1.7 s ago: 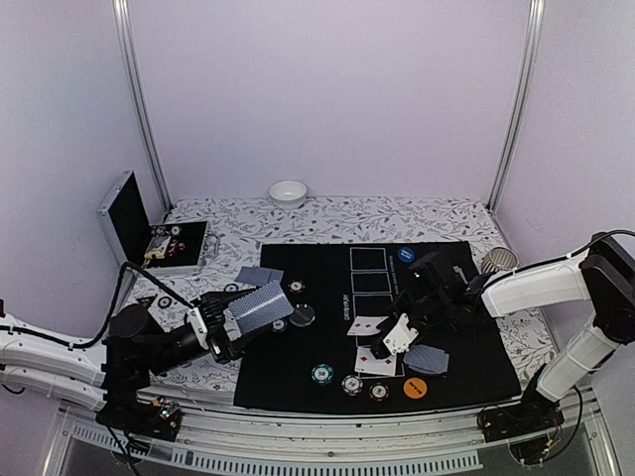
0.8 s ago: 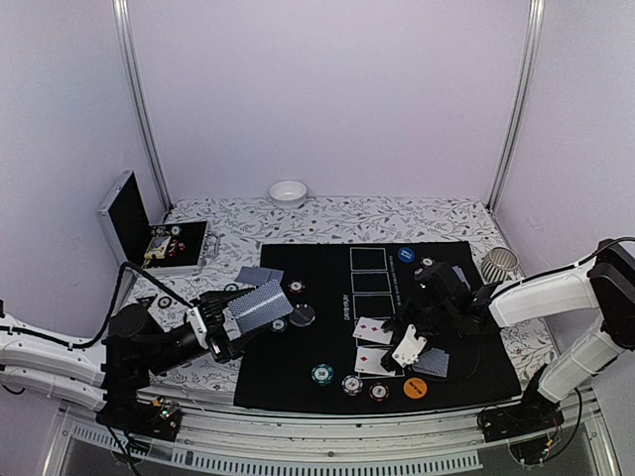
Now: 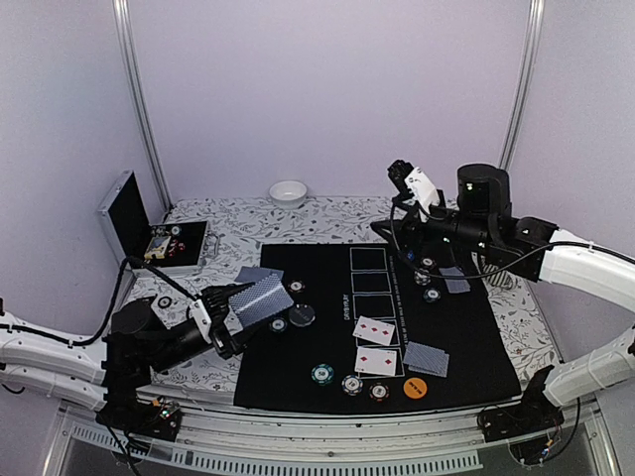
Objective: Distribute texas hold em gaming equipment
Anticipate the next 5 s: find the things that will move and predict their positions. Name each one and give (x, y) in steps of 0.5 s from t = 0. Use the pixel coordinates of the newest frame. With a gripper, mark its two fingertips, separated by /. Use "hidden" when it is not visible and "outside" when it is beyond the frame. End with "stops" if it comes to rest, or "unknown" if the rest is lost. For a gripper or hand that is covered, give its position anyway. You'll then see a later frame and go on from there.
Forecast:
blue-backed card deck: (261, 300) (250, 283) (244, 276) (245, 277) (246, 278) (246, 278) (243, 277) (242, 277) (239, 277) stops
left gripper: (255, 283)/(271, 320) (244, 268)/(263, 298) (238, 262)/(259, 289) (239, 263)/(262, 289) (240, 264)/(266, 290) (240, 264)/(266, 290) (235, 262)/(259, 289) (234, 262)/(258, 289) (231, 262)/(255, 289) stops
right gripper: (371, 225)/(387, 238) (354, 284)/(363, 292) (348, 313)/(354, 318) (354, 309)/(362, 314) (360, 305)/(369, 309) (401, 314)/(408, 318) (404, 325)/(409, 329) (398, 331)/(403, 334) (378, 342)/(384, 346) (358, 354)/(364, 357) (350, 359)/(357, 363)

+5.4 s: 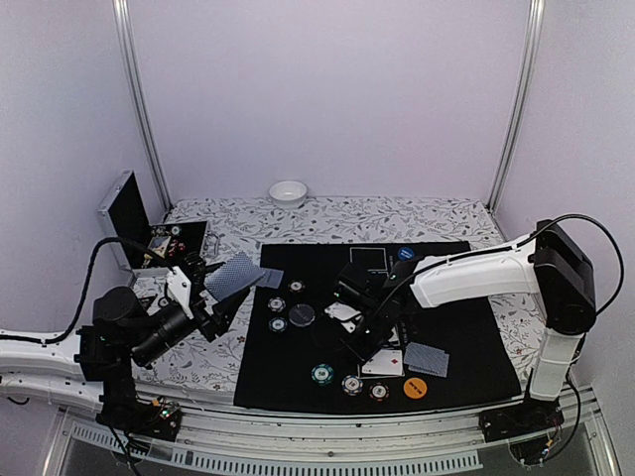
blue-backed card deck: (234, 277) (255, 294) (281, 304) (297, 311) (299, 309) (298, 306) (291, 303) (284, 300) (276, 296) (268, 296) (260, 296)
ace of diamonds card: hidden hidden hidden hidden hidden (302, 303) (325, 281) (348, 258) (369, 239) (366, 265) (363, 292)
left gripper: (226, 262)/(250, 290) (251, 277)/(266, 311) (278, 284)/(288, 326) (296, 289)/(306, 333) (297, 287)/(307, 331) (295, 283)/(306, 328) (287, 281)/(300, 324) (279, 279)/(294, 321) (271, 277)/(287, 317) (263, 277)/(278, 317) (254, 278)/(270, 316)
right gripper: (354, 360)/(361, 364) (367, 279)/(360, 295) (380, 219)/(363, 244) (356, 239)/(352, 262) (329, 270)/(329, 284) (308, 297)/(310, 302) (331, 275)/(333, 280) (354, 253)/(356, 259) (375, 234)/(377, 240) (370, 260)/(373, 266) (366, 287)/(369, 293)

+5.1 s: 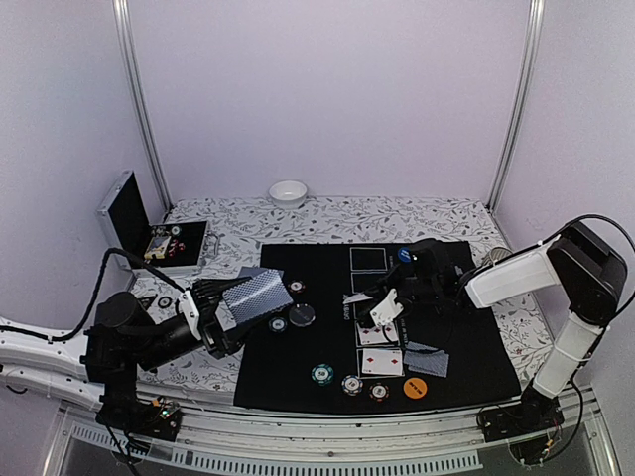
blue-backed card deck: (258, 296) (258, 296) (258, 297) (254, 295) (239, 281) (234, 278) (234, 278) (236, 281) (254, 292) (268, 300) (270, 299)
ace of diamonds card: (362, 297) (362, 301) (365, 306) (365, 306) (365, 306) (365, 306) (371, 308) stops
left gripper: (252, 278)/(268, 316) (252, 278)/(268, 317) (252, 279)/(268, 318) (248, 276)/(265, 315) (230, 265)/(254, 296) (224, 262)/(250, 291) (223, 263)/(249, 291) (226, 265)/(251, 294) (248, 274)/(267, 310) (264, 280)/(279, 321) (266, 279)/(281, 320)
right gripper: (365, 293)/(368, 298) (364, 297)/(368, 302) (373, 283)/(380, 305) (364, 222)/(380, 240) (338, 264)/(347, 271) (342, 294)/(348, 298) (348, 303)/(353, 307) (338, 284)/(345, 289) (313, 269)/(316, 278) (290, 275)/(291, 285) (279, 296)/(282, 302)

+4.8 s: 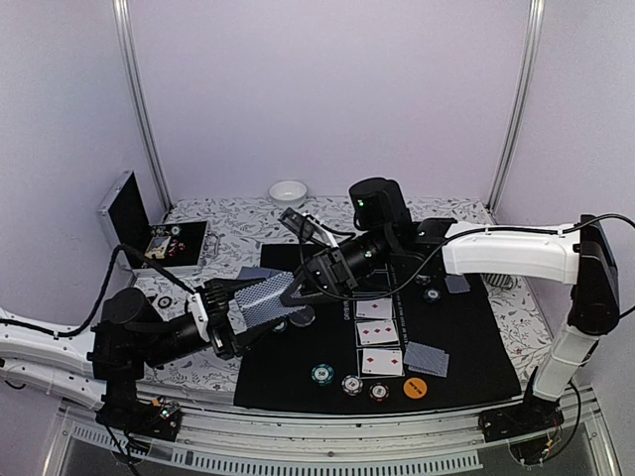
blue-backed card deck: (270, 299) (296, 279) (349, 242) (386, 232) (390, 234) stops
left gripper: (266, 279)/(281, 320) (257, 264)/(279, 306) (234, 238)/(263, 278) (198, 235)/(200, 261) (163, 268)/(175, 276) (137, 306)/(159, 293) stops
right gripper: (281, 297)/(284, 303) (303, 275)/(306, 281) (355, 238)/(357, 242) (392, 230)/(394, 234) (396, 232)/(398, 236) stops

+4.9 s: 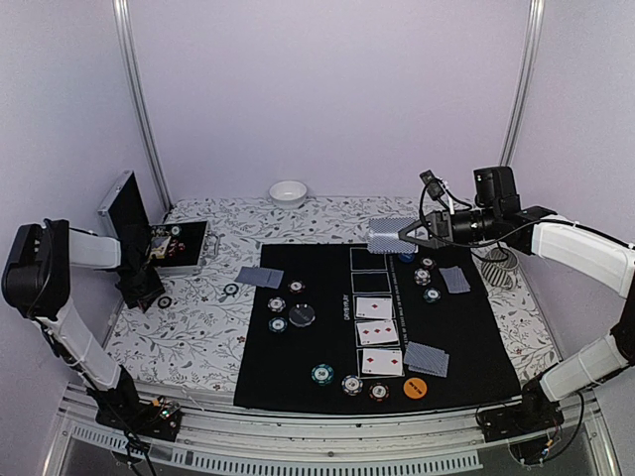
blue-backed card deck: (393, 235) (394, 234) (397, 233) (409, 222) (414, 219) (411, 223) (379, 241) (340, 269) (332, 273) stops
black triangular all-in marker: (146, 302) hidden hidden hidden (315, 279) (315, 281) (315, 281) (315, 281) hidden hidden hidden
left gripper: (139, 306)/(157, 296) (155, 287)/(171, 278) (182, 254)/(196, 248) (304, 278)/(320, 269) (318, 281)/(334, 282) (313, 273)/(334, 285) (309, 234)/(332, 291) (315, 238)/(333, 301) (328, 248)/(340, 301) (328, 250)/(340, 298) (326, 253)/(336, 296)
right gripper: (399, 233)/(401, 237) (400, 232)/(402, 236) (403, 231)/(405, 235) (415, 219)/(417, 224) (421, 217)/(423, 222) (417, 221)/(419, 226) (386, 238)/(388, 242) (349, 263)/(351, 268) (341, 267)/(343, 272) stops

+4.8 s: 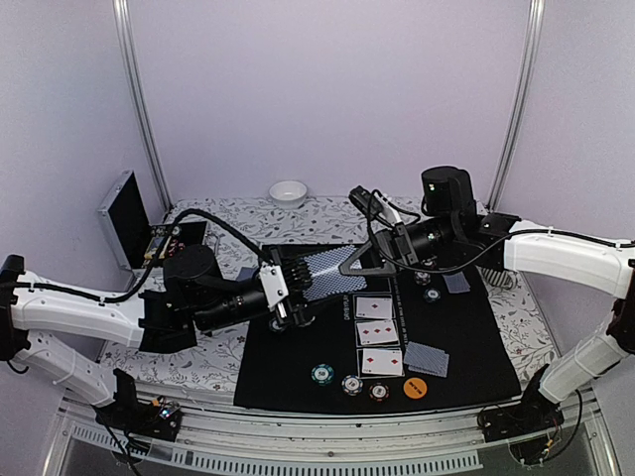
blue-backed card deck: (332, 273) (331, 273) (331, 273) (329, 272) (329, 270) (329, 268) (329, 267) (329, 266) (329, 266) (325, 269) (319, 271)
blue-backed playing card: hidden hidden hidden hidden hidden hidden hidden hidden (330, 264) (342, 250) (355, 235)
left gripper: (326, 253)/(336, 297) (326, 253)/(336, 296) (326, 253)/(336, 296) (324, 251)/(334, 294) (324, 249)/(334, 292) (323, 246)/(334, 290) (323, 245)/(335, 289) (322, 244)/(335, 288) (321, 243)/(335, 287) (317, 247)/(331, 289) (313, 251)/(326, 292)
right gripper: (339, 267)/(341, 272) (339, 265)/(341, 271) (336, 259)/(338, 265) (340, 253)/(342, 259) (343, 250)/(345, 256) (346, 247)/(348, 253) (348, 247)/(350, 253) (351, 247)/(353, 252) (353, 247)/(355, 252) (364, 235)/(366, 240) (375, 222)/(377, 227)

